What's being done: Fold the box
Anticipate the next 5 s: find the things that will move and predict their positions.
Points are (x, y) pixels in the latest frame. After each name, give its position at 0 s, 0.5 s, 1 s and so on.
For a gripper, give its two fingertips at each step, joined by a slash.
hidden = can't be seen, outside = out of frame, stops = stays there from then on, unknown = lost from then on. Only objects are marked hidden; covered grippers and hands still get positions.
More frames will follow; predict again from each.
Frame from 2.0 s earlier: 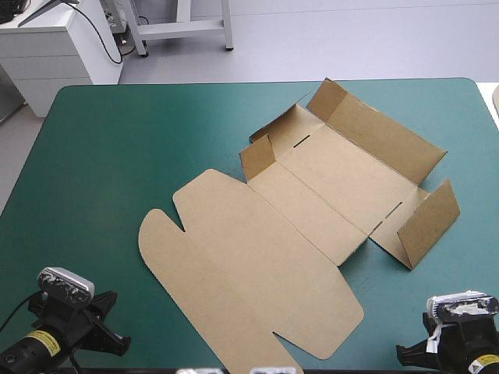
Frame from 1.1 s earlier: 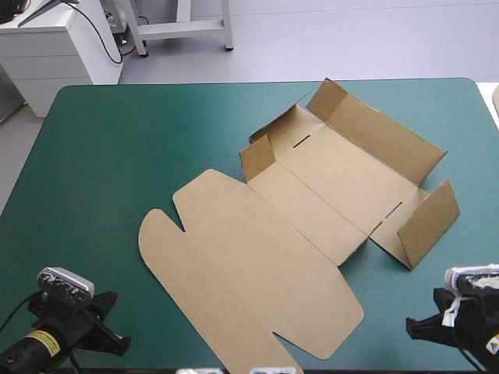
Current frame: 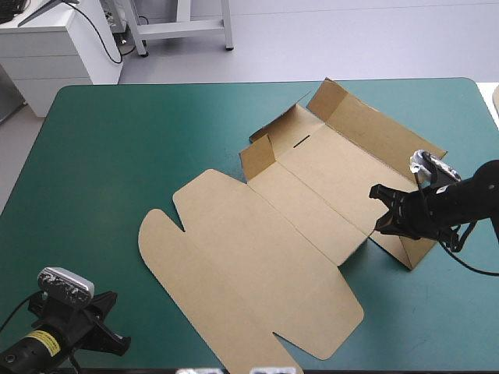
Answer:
brown cardboard box: (298, 223) (298, 223) (298, 223) (303, 220) (312, 216) (321, 212) (293, 221) (259, 233) (253, 240) (257, 244) (260, 249)
right gripper: (375, 228)/(383, 230) (367, 228)/(380, 237) (364, 230)/(379, 241) (373, 219)/(386, 227) (388, 199)/(397, 202) (403, 179)/(408, 176) (318, 148)/(322, 144) (262, 153)/(264, 149) (237, 161)/(238, 157) (238, 161)/(239, 155) (250, 157)/(253, 141)

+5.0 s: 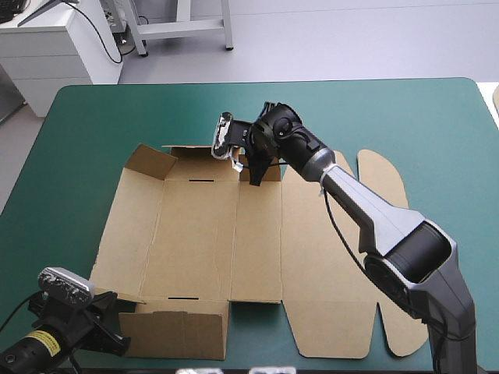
brown cardboard box: (260, 249) (260, 249) (260, 249) (260, 249) (260, 249) (260, 249) (260, 249) (260, 249) (261, 249) (261, 245) (267, 240)
left gripper: (111, 296)/(115, 299) (111, 296)/(115, 299) (112, 289)/(117, 292) (115, 273)/(119, 276) (105, 245)/(110, 249) (62, 236)/(74, 239) (83, 246)/(97, 246) (103, 254)/(118, 252) (116, 255)/(131, 254) (123, 235)/(131, 237) (147, 190)/(151, 193)
right gripper: (246, 160)/(249, 144) (326, 136)/(338, 124) (406, 161)/(426, 156) (435, 207)/(456, 205) (450, 233)/(473, 232) stops

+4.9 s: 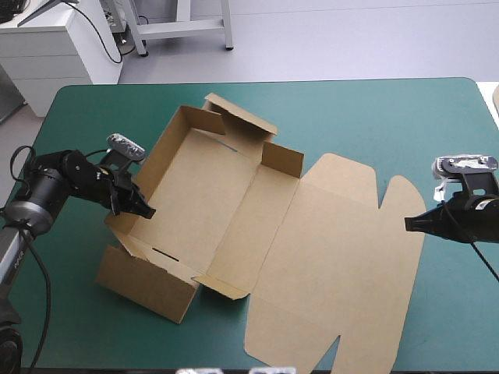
brown cardboard box: (262, 238) (279, 243) (300, 252) (309, 259) (306, 260) stops
left gripper: (132, 199)/(136, 202) (186, 168)/(188, 171) (236, 157)/(237, 161) (267, 160)/(267, 164) (275, 163)/(274, 168) stops
right gripper: (448, 232)/(471, 231) (448, 232)/(470, 231) (448, 232)/(470, 231) (448, 228)/(468, 227) (448, 192)/(462, 191) (429, 143)/(437, 141) (403, 145)/(409, 144) (395, 172)/(400, 170) (386, 195)/(390, 190) (376, 208)/(381, 203) (368, 200)/(376, 195)

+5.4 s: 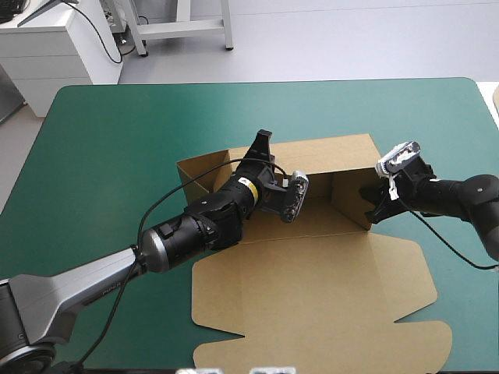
brown cardboard box: (306, 260) (306, 258) (300, 261) (299, 264) (295, 263) (287, 260) (291, 256) (291, 253) (290, 252) (294, 247) (299, 237)
left gripper: (278, 166)/(277, 171) (274, 164)/(273, 172) (296, 162)/(291, 189) (291, 153)/(288, 190) (191, 140)/(207, 167) (47, 143)/(80, 147) (49, 157)/(82, 159) (49, 164)/(81, 165) (48, 167)/(80, 168) (64, 168)/(87, 167) (89, 165)/(101, 161)
right gripper: (360, 192)/(373, 188) (356, 182)/(369, 177) (350, 183)/(358, 180) (348, 185)/(354, 182) (353, 187)/(360, 184) (362, 192)/(369, 191) (345, 177)/(353, 175) (344, 155)/(359, 153) (339, 168)/(354, 165) (341, 170)/(353, 167) (351, 160)/(359, 157)

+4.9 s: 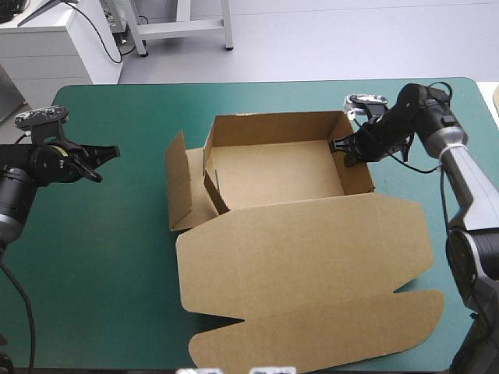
brown cardboard box: (298, 241) (296, 218) (289, 198) (280, 207) (272, 216) (261, 225) (230, 234) (225, 237) (230, 240) (265, 252) (267, 257)
left gripper: (83, 168)/(96, 164) (129, 155)/(137, 154) (175, 148)/(178, 151) (176, 152)/(178, 156) (177, 157)/(178, 161) (176, 162)/(177, 166) (146, 186)/(158, 183) (146, 186)/(164, 182) (154, 184)/(165, 185) (193, 185)/(202, 187) (199, 193)/(210, 195)
right gripper: (347, 164)/(355, 161) (359, 140)/(366, 138) (360, 122)/(368, 120) (343, 127)/(351, 125) (326, 132)/(333, 130) (309, 138)/(315, 136) (282, 151)/(288, 150) (286, 160)/(293, 158) (294, 164)/(300, 163) (326, 173)/(332, 172) (324, 186)/(335, 183)

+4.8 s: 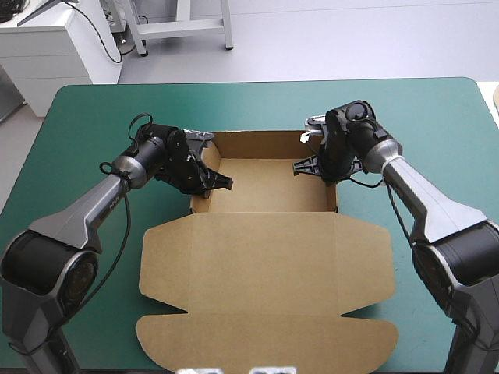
brown cardboard box: (267, 257) (267, 258) (267, 257) (267, 257) (267, 257) (267, 257) (268, 256) (284, 246) (395, 223) (435, 221) (443, 225)
left gripper: (198, 193)/(208, 195) (199, 192)/(212, 195) (189, 168)/(216, 174) (161, 130)/(187, 136) (113, 121)/(143, 129) (105, 219)/(133, 229) (127, 275)/(145, 283) (140, 297)/(146, 301) stops
right gripper: (327, 183)/(334, 182) (321, 188)/(338, 184) (314, 172)/(337, 168) (320, 162)/(343, 157) (323, 158)/(347, 155) (321, 178)/(342, 174) (323, 188)/(334, 186) (342, 181)/(349, 179) outside outside outside

